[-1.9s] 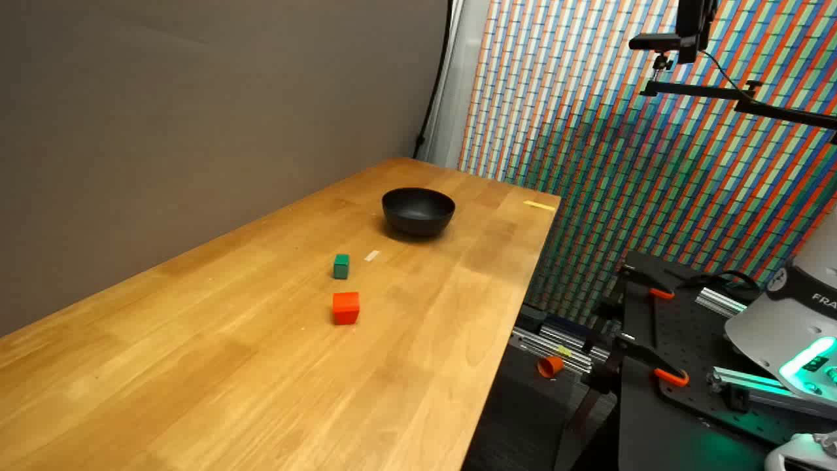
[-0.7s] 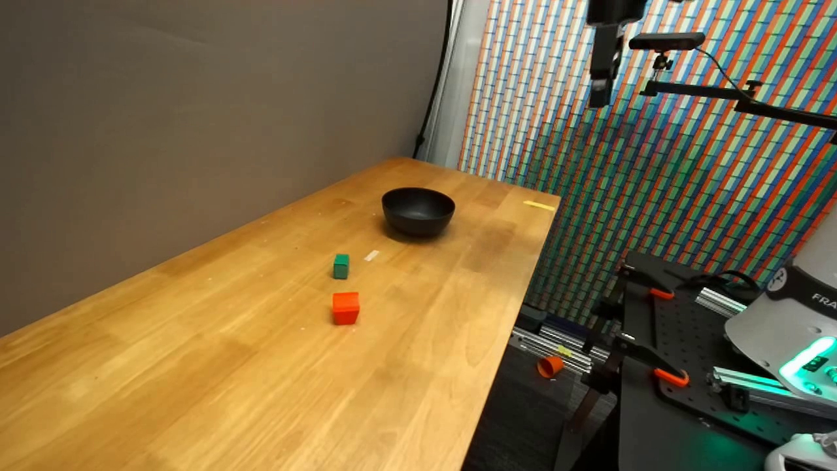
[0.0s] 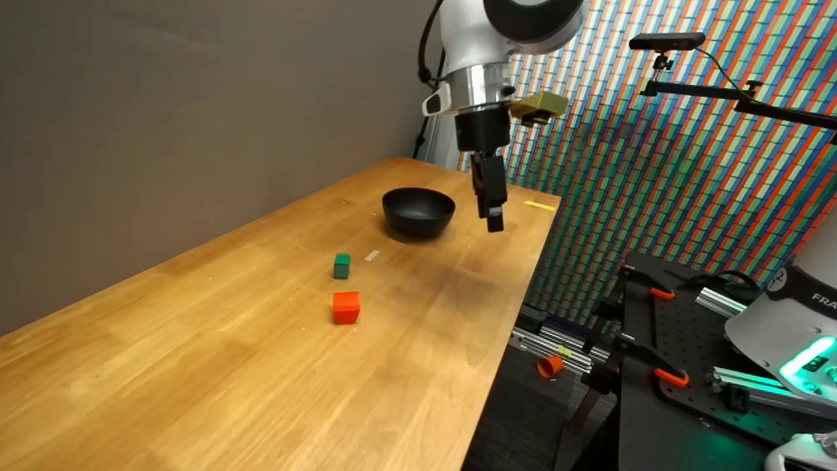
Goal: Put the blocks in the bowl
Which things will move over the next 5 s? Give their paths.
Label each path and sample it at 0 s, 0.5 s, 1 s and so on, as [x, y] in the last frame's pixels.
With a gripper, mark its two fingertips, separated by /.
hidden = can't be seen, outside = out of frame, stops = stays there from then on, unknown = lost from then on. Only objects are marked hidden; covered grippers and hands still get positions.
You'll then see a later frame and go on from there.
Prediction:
green block: [341, 267] [341, 267] [341, 267] [341, 267] [341, 267] [341, 267] [342, 267] [358, 261] [390, 224] [425, 189] [438, 175]
gripper: [486, 217]/[497, 230] [431, 250]/[447, 264] [403, 263]/[421, 280] [372, 263]/[383, 287] [357, 254]/[361, 282] [346, 254]/[344, 283] [342, 260]/[338, 282] [353, 261]/[350, 274] [393, 224]/[389, 236] [428, 186]/[422, 197] [447, 174]/[441, 183]

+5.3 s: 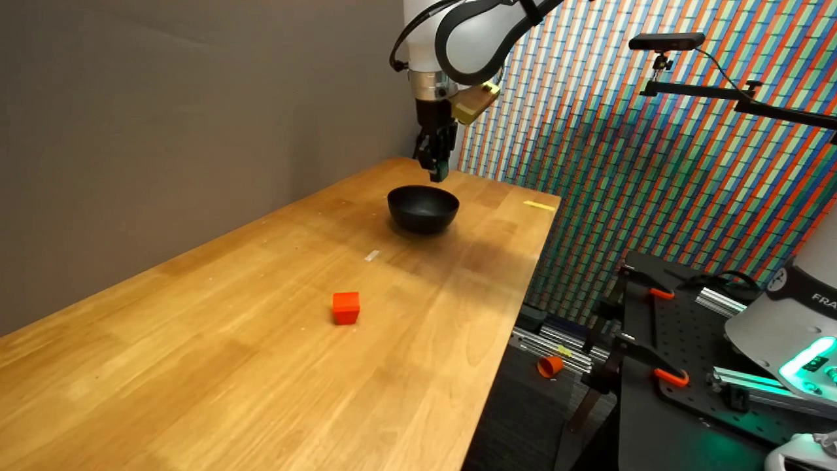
green block: [439, 171] [417, 208] hidden hidden hidden hidden hidden hidden hidden [408, 213] [408, 213]
red block: [345, 307] [345, 307] [345, 307] [345, 307] [345, 307] [345, 307] [345, 307] [346, 308] [351, 298] [366, 243] [387, 209]
gripper: [443, 172]/[436, 181] [437, 185]/[422, 200] [423, 222]/[404, 235] [424, 271]/[405, 288] [434, 306]/[421, 332] [404, 302]/[402, 338] [376, 287]/[374, 322] [354, 289]/[351, 322] [350, 300]/[349, 317] [370, 248]/[366, 263] [403, 182]/[395, 195]

